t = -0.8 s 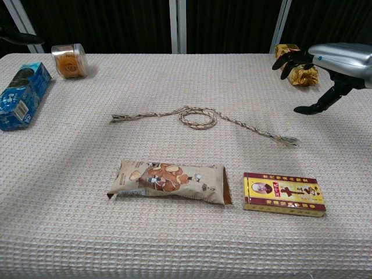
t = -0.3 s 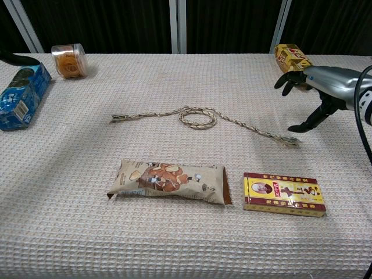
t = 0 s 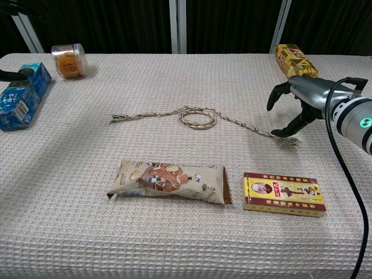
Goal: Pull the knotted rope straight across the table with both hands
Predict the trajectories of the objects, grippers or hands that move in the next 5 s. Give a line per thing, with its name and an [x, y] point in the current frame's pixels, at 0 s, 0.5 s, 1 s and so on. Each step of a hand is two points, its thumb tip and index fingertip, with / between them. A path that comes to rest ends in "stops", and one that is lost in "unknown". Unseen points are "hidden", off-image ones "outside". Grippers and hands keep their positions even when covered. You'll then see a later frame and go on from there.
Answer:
braided beige rope: [202, 119] [202, 119] [202, 119] [203, 117] [211, 111] [217, 107] [218, 107] [219, 107] [222, 105] [213, 107] [213, 108]
left robot hand: [27, 77]/[45, 15] [20, 85]/[40, 26] [16, 89]/[36, 32] [21, 90]/[41, 40] [79, 103]/[96, 67] [130, 118]/[138, 99] [138, 121]/[141, 113] [136, 117]/[138, 113] [122, 106]/[124, 103] [55, 98]/[56, 95] [51, 108]/[53, 105]
right robot hand: [271, 132]/[269, 110] [267, 136]/[266, 124] [266, 137]/[267, 131] [271, 126]/[274, 121] [293, 93]/[295, 89] [310, 75]/[312, 71] [312, 75]/[314, 72] [314, 77]/[316, 73] [327, 70]/[330, 66] outside outside

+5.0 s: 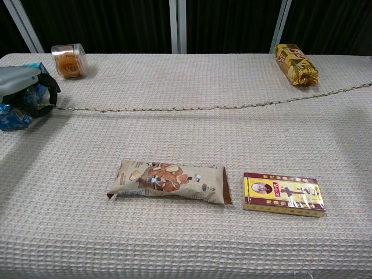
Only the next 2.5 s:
braided beige rope: [213, 108] [213, 106] [213, 110] [210, 118] stops
left robot hand: [51, 108]/[53, 105] [52, 112]/[53, 109] [52, 114]/[54, 111] [53, 116]/[58, 109] [42, 105]/[50, 76] outside

